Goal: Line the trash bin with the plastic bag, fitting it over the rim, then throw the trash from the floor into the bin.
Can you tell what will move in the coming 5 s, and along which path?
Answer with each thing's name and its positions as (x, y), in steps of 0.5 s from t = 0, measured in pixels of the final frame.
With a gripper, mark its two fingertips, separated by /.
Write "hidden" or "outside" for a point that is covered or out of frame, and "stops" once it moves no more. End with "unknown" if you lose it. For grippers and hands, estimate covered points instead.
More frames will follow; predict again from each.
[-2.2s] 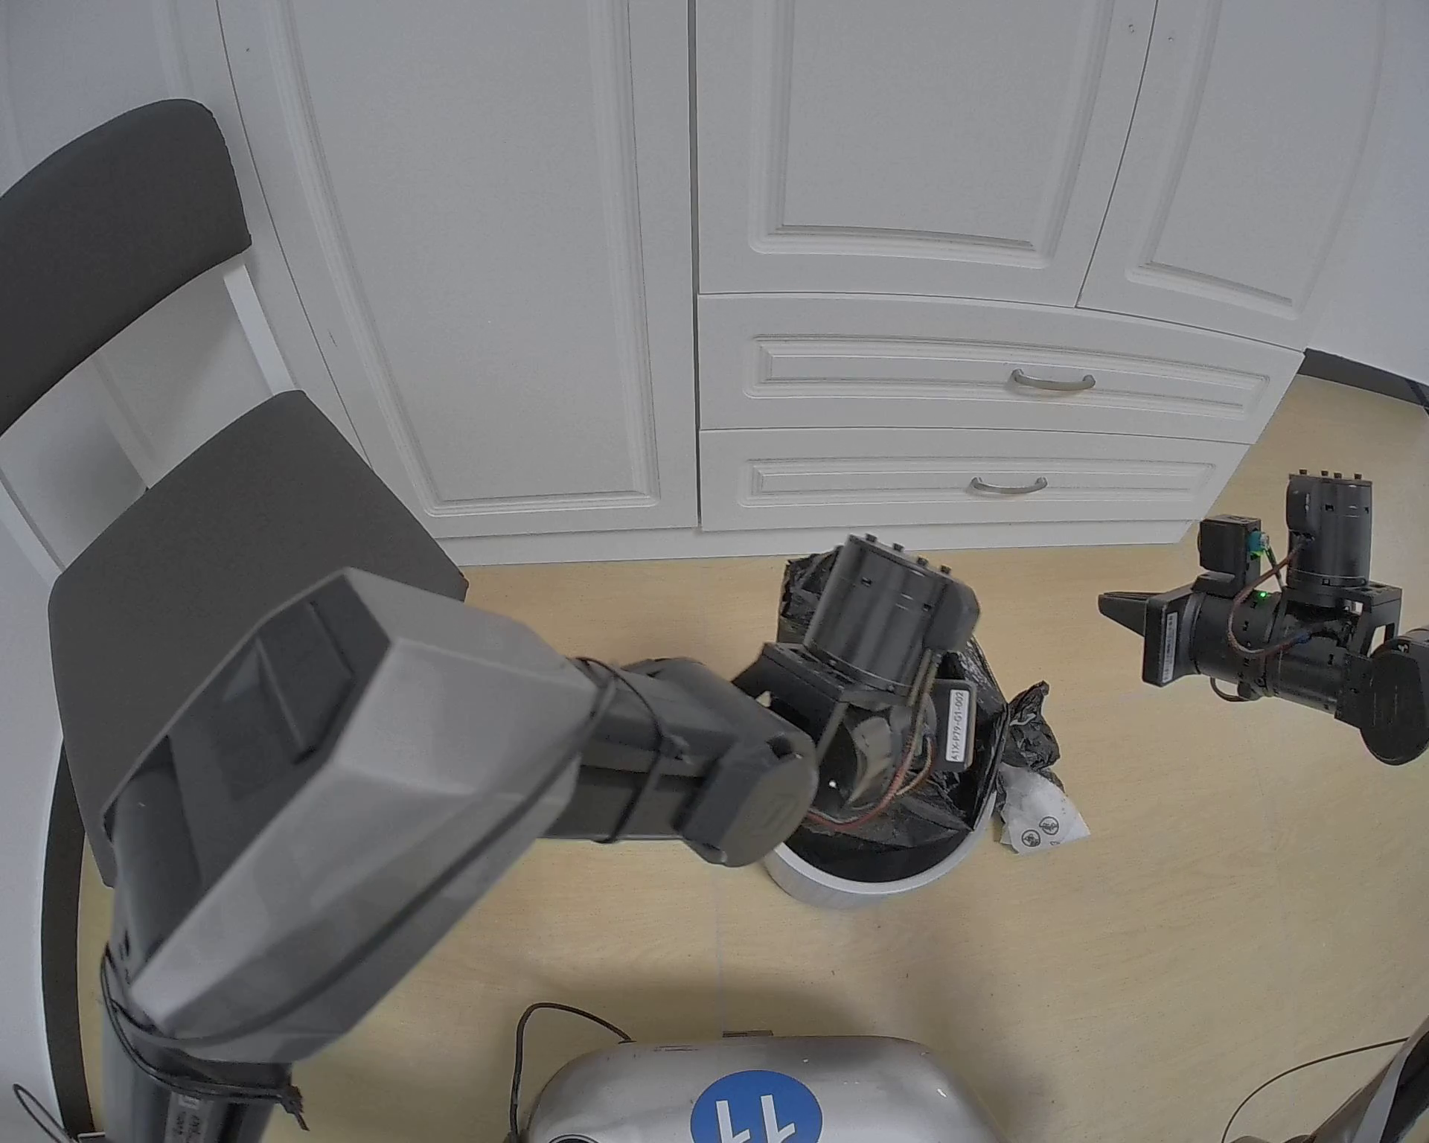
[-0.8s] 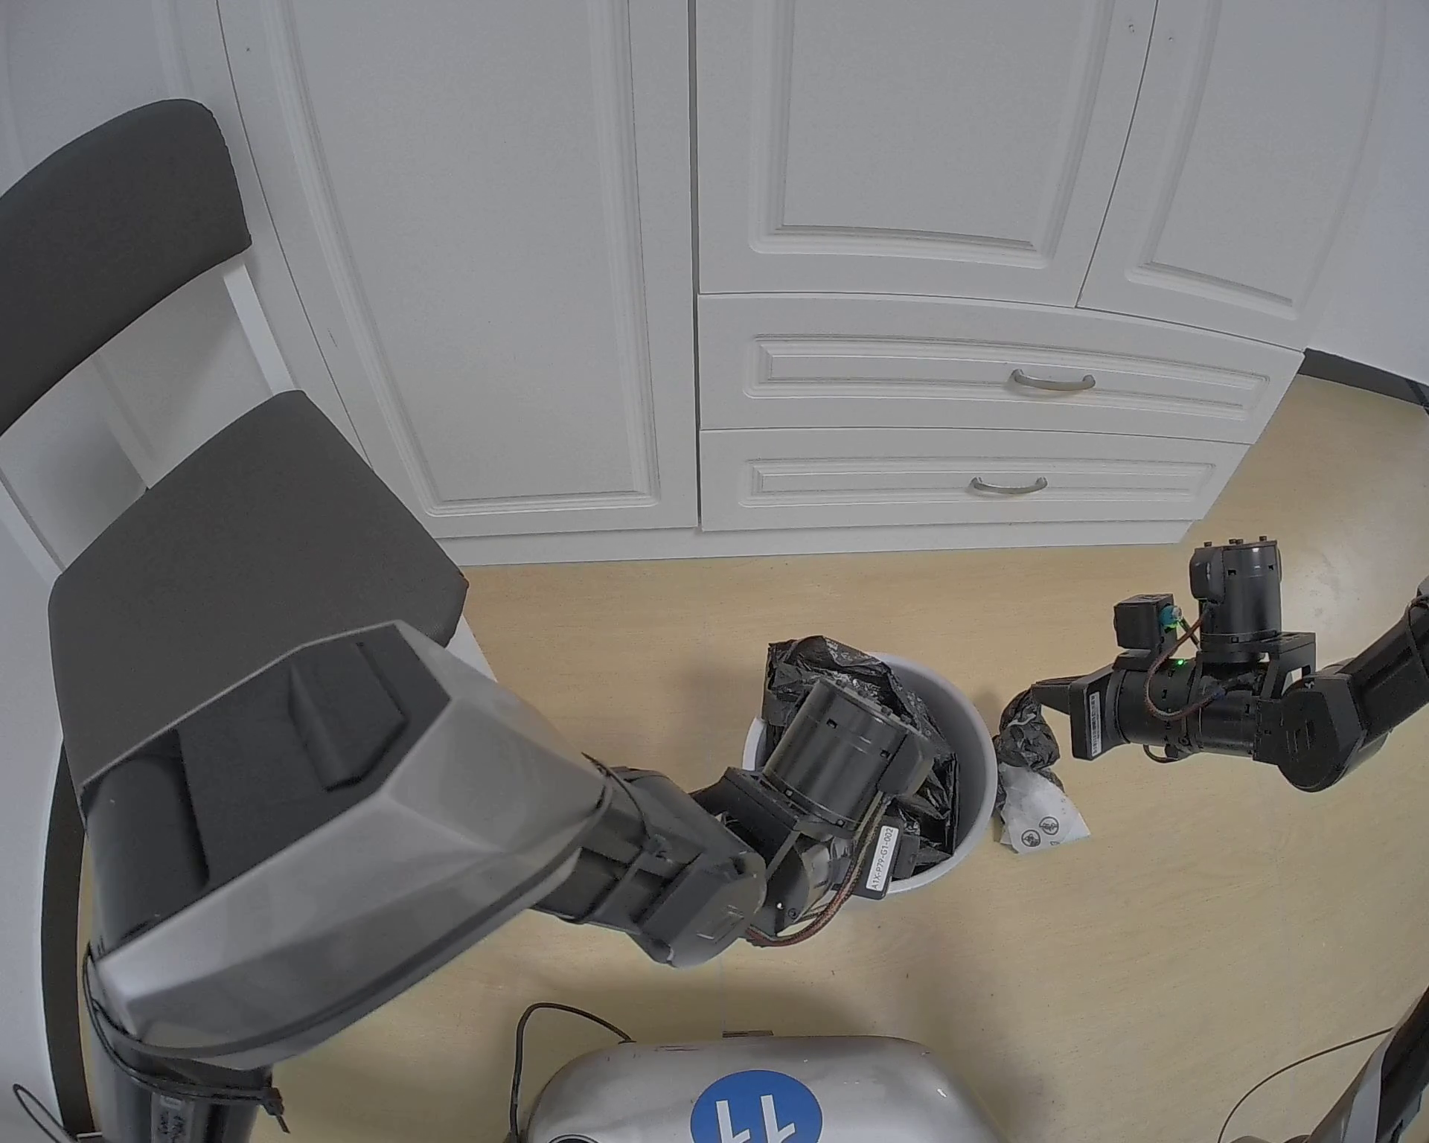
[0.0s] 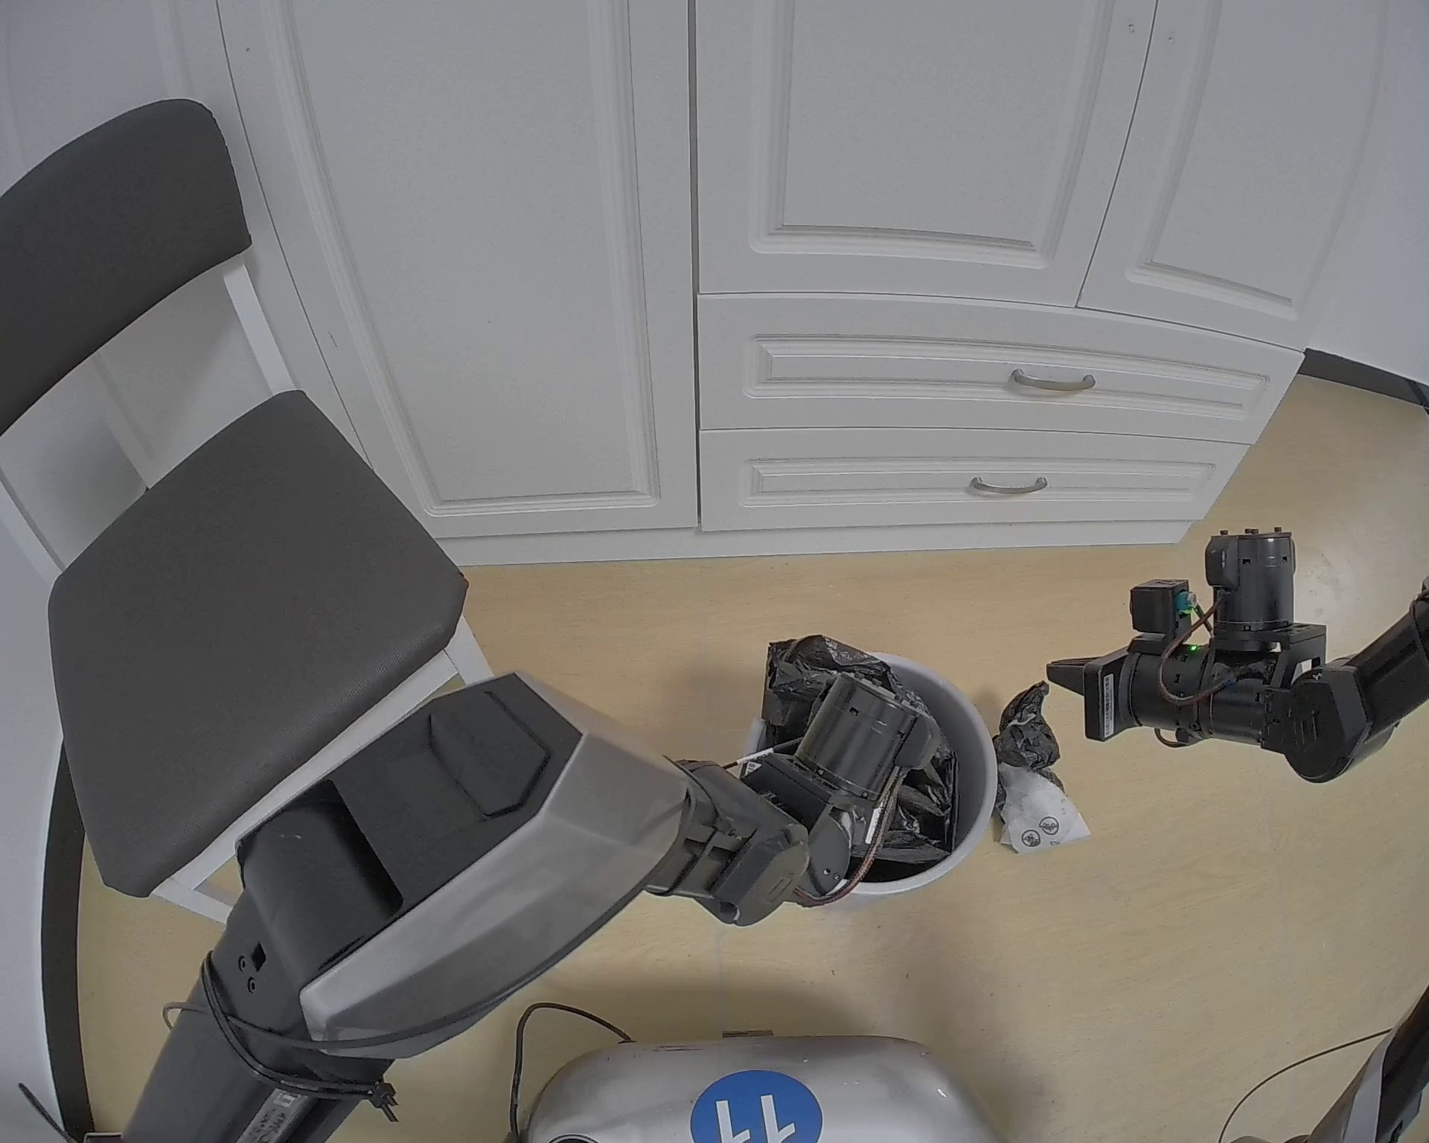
large black trash bag: (860, 757) (849, 750) (864, 757) (880, 764) (896, 769) (912, 761) (927, 753) (920, 788) (889, 844) stops
robot's left gripper: (775, 771)/(868, 791) (788, 811)/(795, 813) (778, 820)/(786, 822) (765, 870)/(773, 872) (757, 928)/(764, 931) (758, 933)/(765, 935) (726, 799)/(732, 801) (711, 784)/(718, 785) (697, 841)/(703, 843) (714, 823)/(721, 825) (707, 809)/(714, 810)
robot's right gripper: (1050, 674)/(1054, 672) (1049, 680)/(1053, 678) (1049, 674)/(1053, 673) (989, 692)/(1067, 660) (979, 630)/(1063, 625) (999, 651)/(1003, 651) (1081, 674)/(1085, 672) (1058, 783)/(1063, 781) (1033, 866)/(1037, 864) (988, 873)/(1031, 849) (1023, 894)/(1104, 823)

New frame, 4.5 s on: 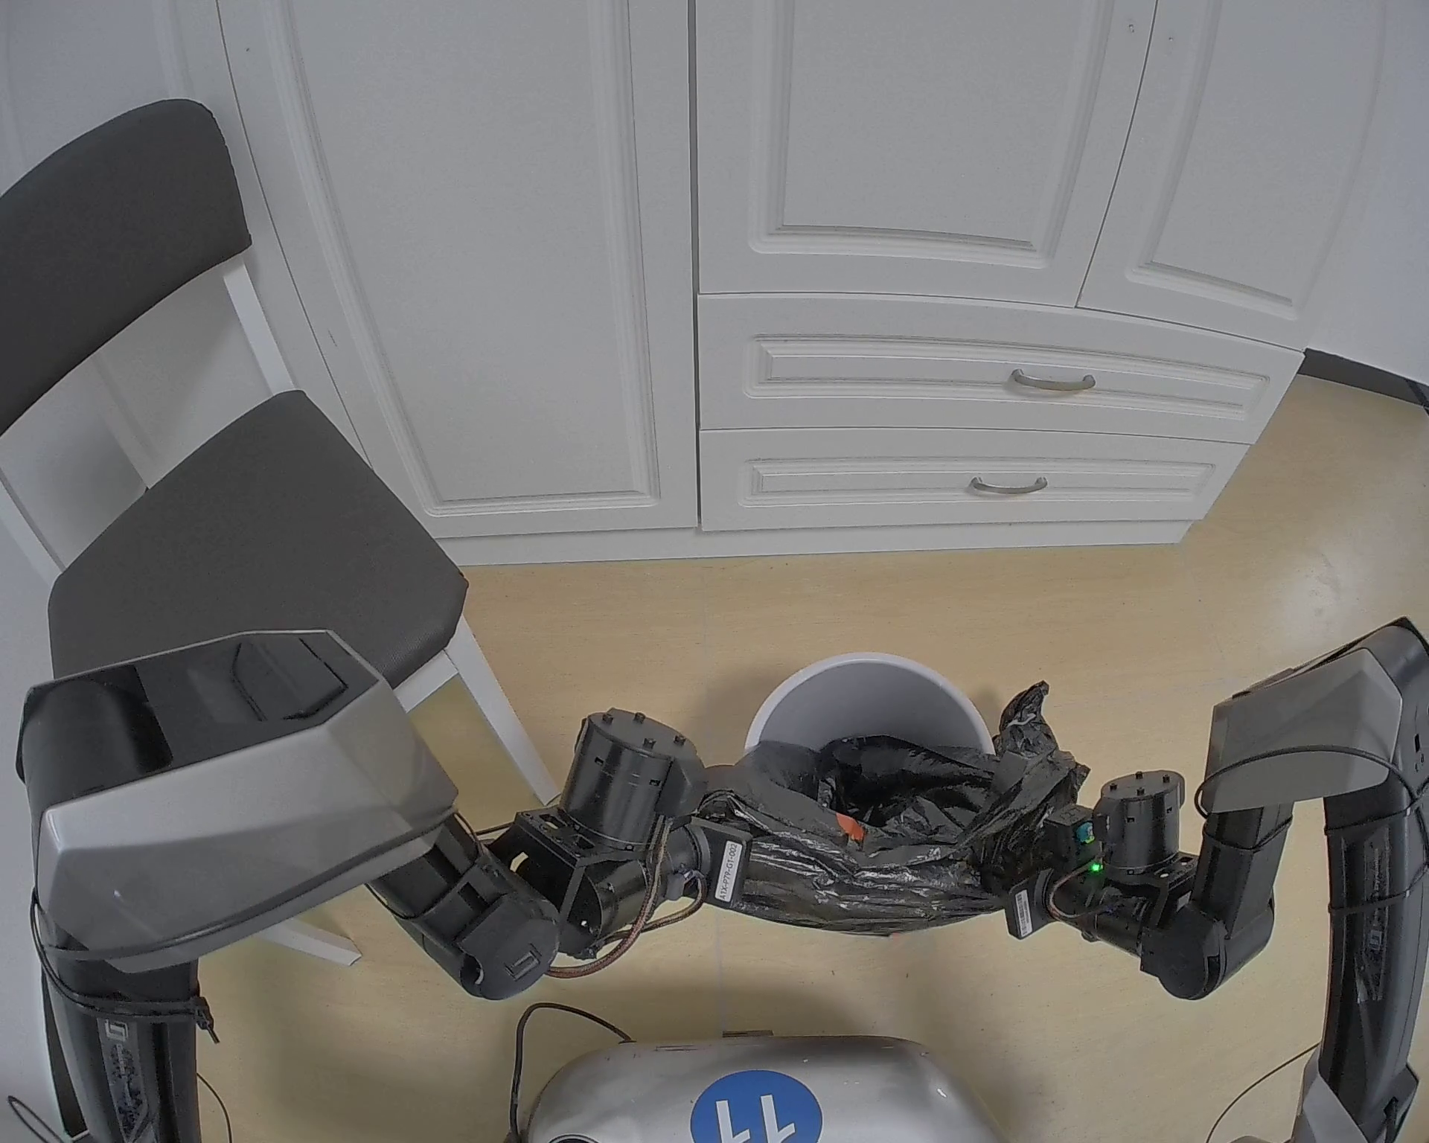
robot's left gripper: (714, 823)/(721, 825) (707, 809)/(714, 810) (692, 803)/(699, 805) (704, 802)/(711, 803) (699, 808)/(706, 810) (691, 817)/(698, 818) (698, 833)/(705, 835) (656, 814)/(763, 840) (642, 817)/(771, 851) (631, 808)/(762, 841) (632, 792)/(767, 824)
robot's right gripper: (988, 873)/(1031, 849) (1023, 894)/(1104, 823) (1066, 870)/(1148, 787) (1104, 845)/(1182, 767) (1119, 855)/(1193, 786) (1115, 788)/(1193, 693) (1125, 798)/(1202, 695) (1080, 827)/(1147, 706) (1016, 911)/(1066, 786) (958, 930)/(1005, 820) (956, 847)/(959, 842)

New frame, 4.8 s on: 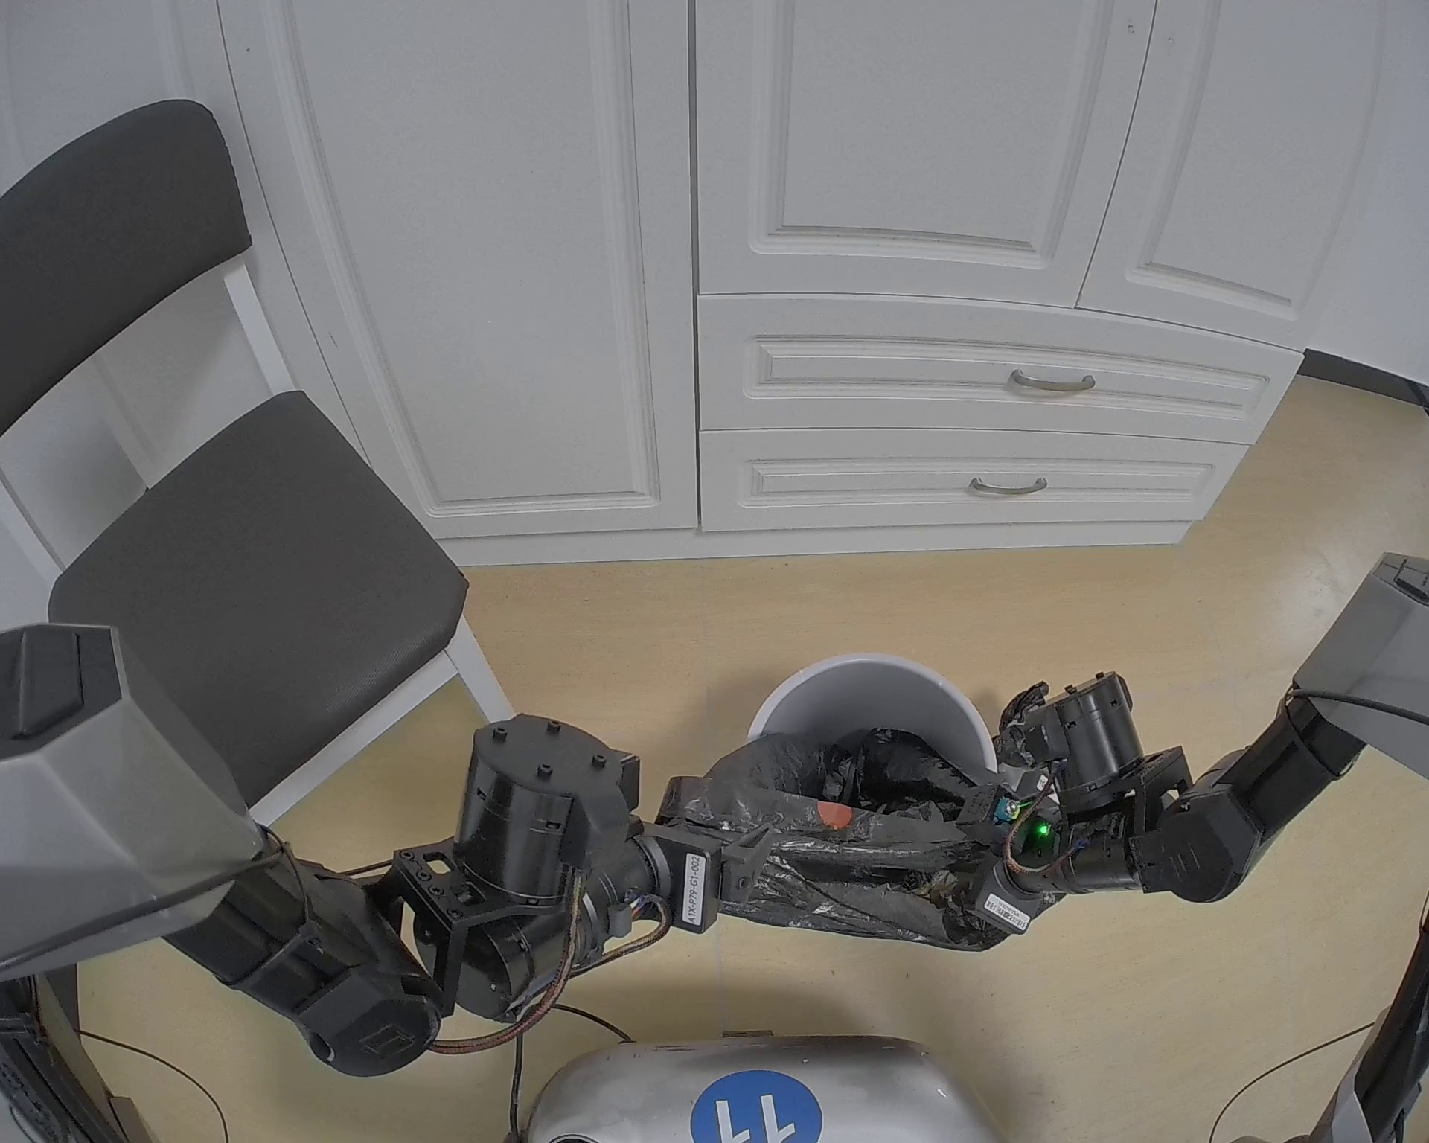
large black trash bag: (869, 842) (865, 820) (861, 799) (858, 776) (862, 750) (862, 766) (866, 767) (869, 766) (857, 753) (852, 769) (848, 781)
robot's left gripper: (630, 801)/(764, 834) (628, 790)/(763, 821) (625, 785)/(762, 816) (618, 772)/(756, 801) (597, 771)/(732, 797) (611, 765)/(746, 792) (645, 755)/(765, 786) (631, 732)/(737, 761) (595, 695)/(699, 713) (589, 717)/(692, 736) (595, 702)/(705, 721)
robot's right gripper: (957, 867)/(968, 845) (946, 802)/(949, 797) (911, 708)/(915, 705) (864, 637)/(869, 635) (841, 590)/(846, 590) (812, 612)/(912, 600) (935, 666)/(1031, 656) (982, 694)/(1069, 687) (971, 659)/(1054, 666) (981, 694)/(1061, 703) (993, 684)/(1080, 684)

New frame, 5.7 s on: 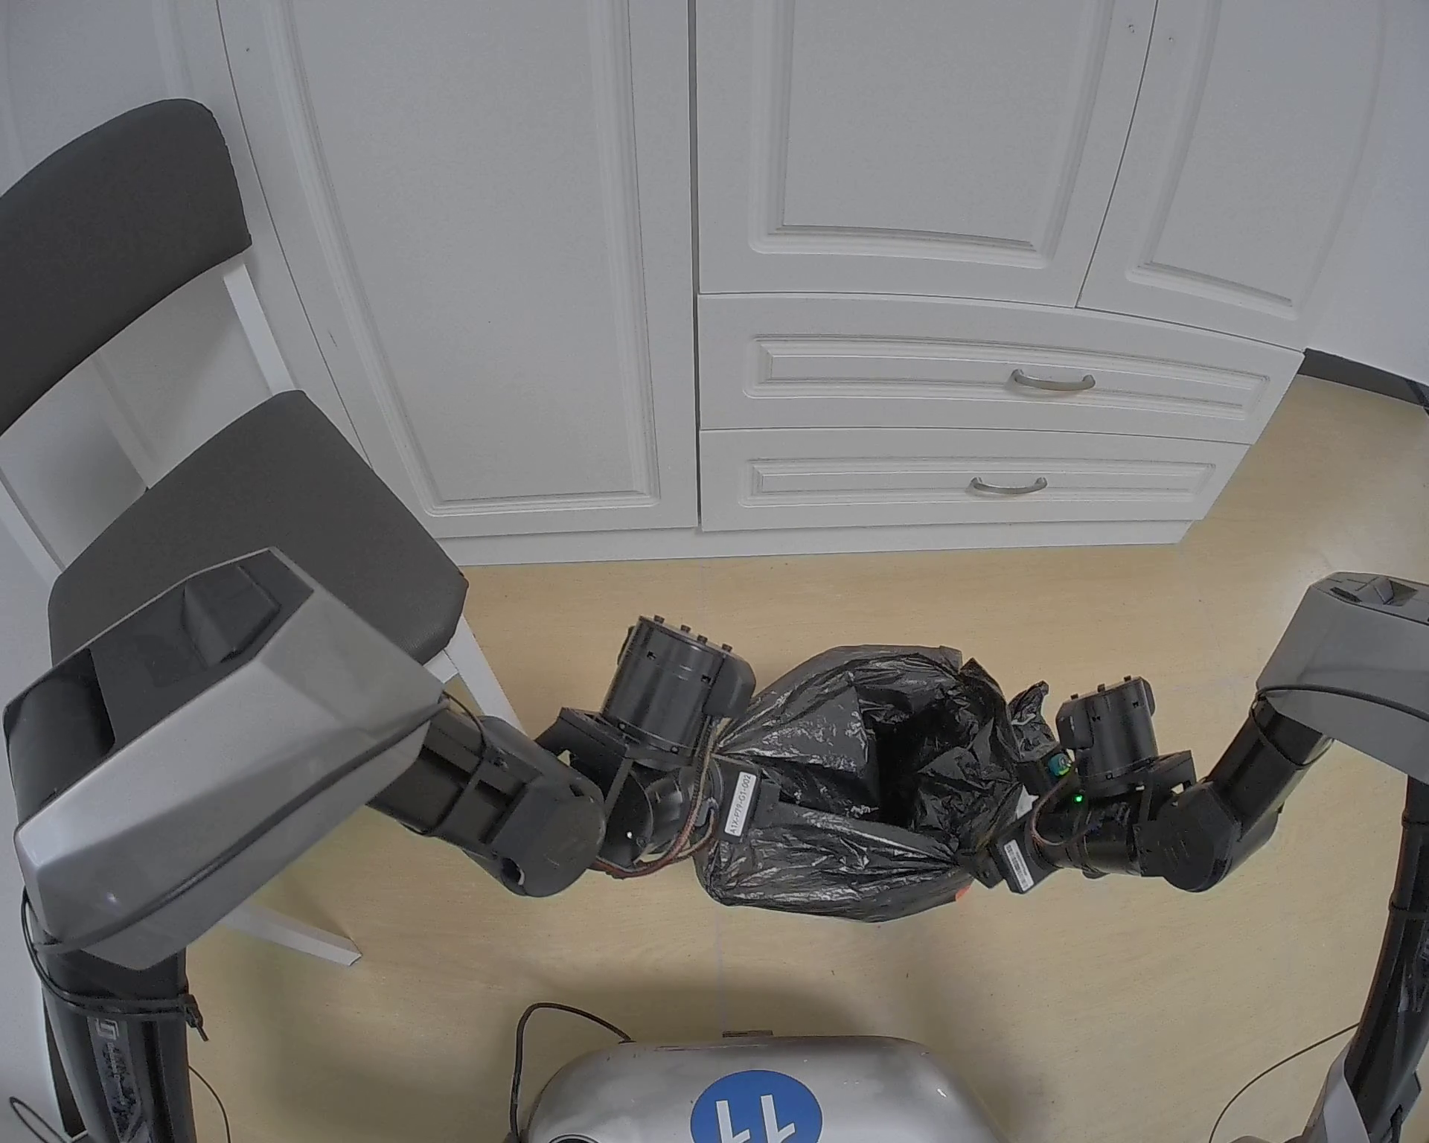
robot's left gripper: (649, 755)/(766, 788) (699, 797)/(813, 835) (682, 829)/(792, 869) (688, 823)/(801, 865) (723, 747)/(835, 780) (694, 791)/(800, 828) (680, 827)/(788, 865) (676, 835)/(784, 873) (651, 823)/(757, 856) (654, 759)/(767, 796) (612, 714)/(716, 740)
robot's right gripper: (963, 857)/(1045, 798) (973, 908)/(1049, 839) (979, 870)/(1058, 803) (928, 786)/(1020, 750) (883, 888)/(970, 829) (889, 883)/(978, 821) (998, 824)/(1078, 768) (995, 843)/(1071, 791) (981, 835)/(1059, 791) (981, 872)/(1059, 805) (1022, 833)/(1100, 772)

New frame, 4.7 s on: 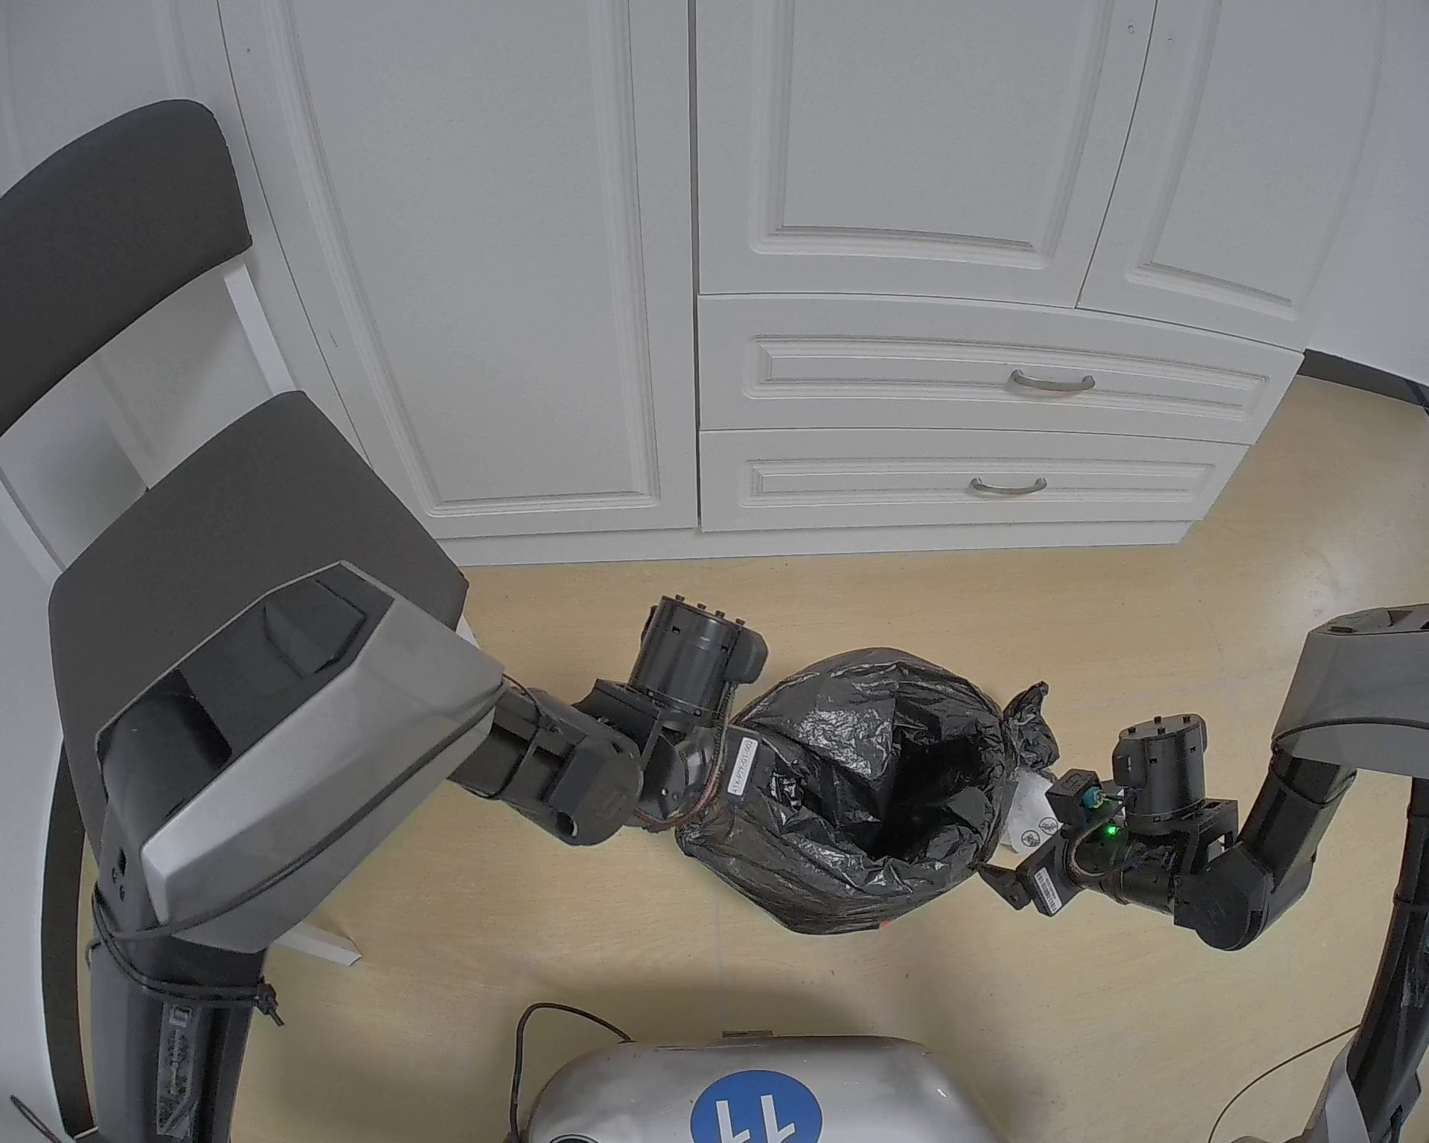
robot's left gripper: (645, 720)/(754, 752) (605, 712)/(707, 737) (597, 697)/(700, 720) (631, 726)/(736, 756) (607, 744)/(707, 767) (628, 756)/(724, 775) (601, 760)/(700, 777) (650, 651)/(761, 682) (751, 708)/(842, 765) (741, 684)/(829, 731) (710, 664)/(803, 696)
robot's right gripper: (985, 868)/(1063, 798) (1048, 810)/(1125, 754) (1085, 783)/(1160, 735) (1092, 780)/(1167, 735) (1096, 787)/(1169, 746) (1090, 780)/(1162, 752) (1073, 770)/(1146, 745) (1053, 781)/(1128, 752) (1066, 780)/(1139, 754) (1077, 780)/(1148, 757) (1078, 786)/(1147, 768)

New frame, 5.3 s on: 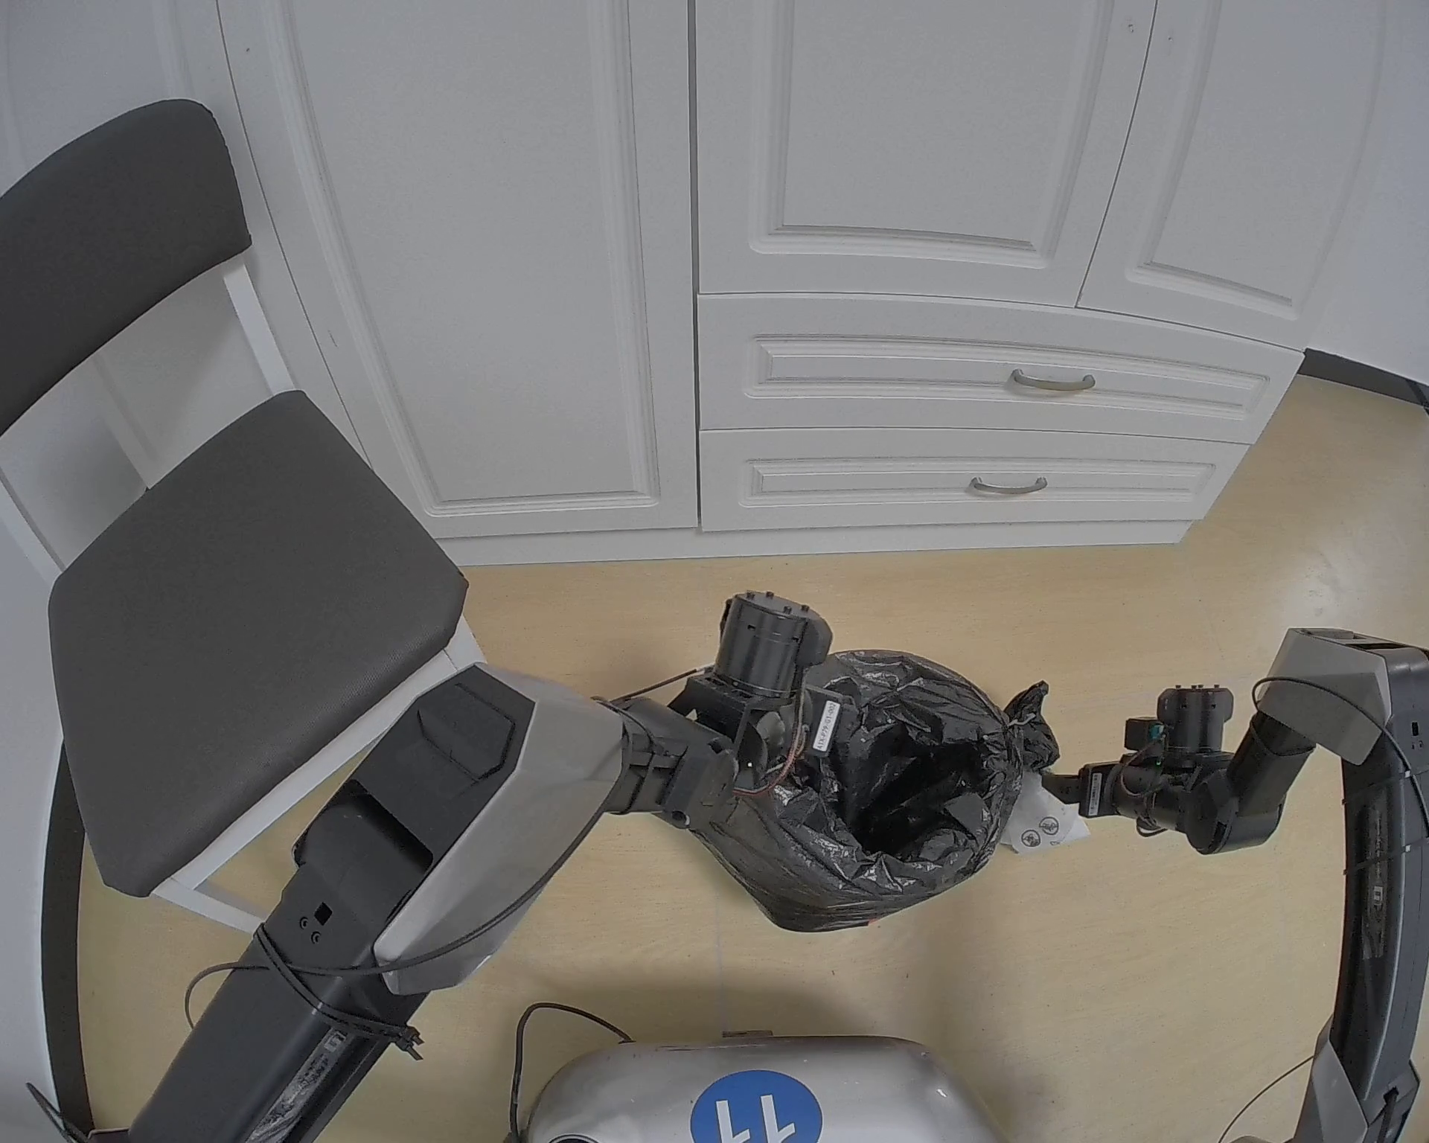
small crumpled black plastic: (1023, 732) (1020, 736) (1020, 739) (1049, 732) (1133, 663) (1231, 562) (1278, 521) (1325, 481) (1304, 474) (1191, 440) (1017, 564)
white printed plastic wrapper: (1036, 810) (1035, 812) (1034, 812) (1054, 801) (1137, 740) (1232, 657) (1276, 631) (1320, 604) (1290, 615) (1180, 594) (1004, 694)
robot's left gripper: (743, 670)/(840, 700) (779, 678)/(885, 713) (726, 565)/(859, 595) (519, 466)/(672, 474) (340, 481)/(486, 472) (238, 554)/(373, 547) (193, 592)/(320, 589) (201, 596)/(330, 598) (208, 614)/(341, 628) (192, 596)/(322, 604) (186, 576)/(316, 586)
robot's right gripper: (1049, 781)/(1117, 773) (1015, 752)/(1080, 741) (1004, 783)/(1058, 768) (1044, 774)/(1049, 774) (1137, 704)/(1141, 704) (1280, 588)/(1285, 587) (1347, 557)/(1351, 556) (1359, 532)/(1364, 531) (1314, 554)/(1319, 552) (1183, 494)/(1188, 498) (1001, 618)/(1007, 621)

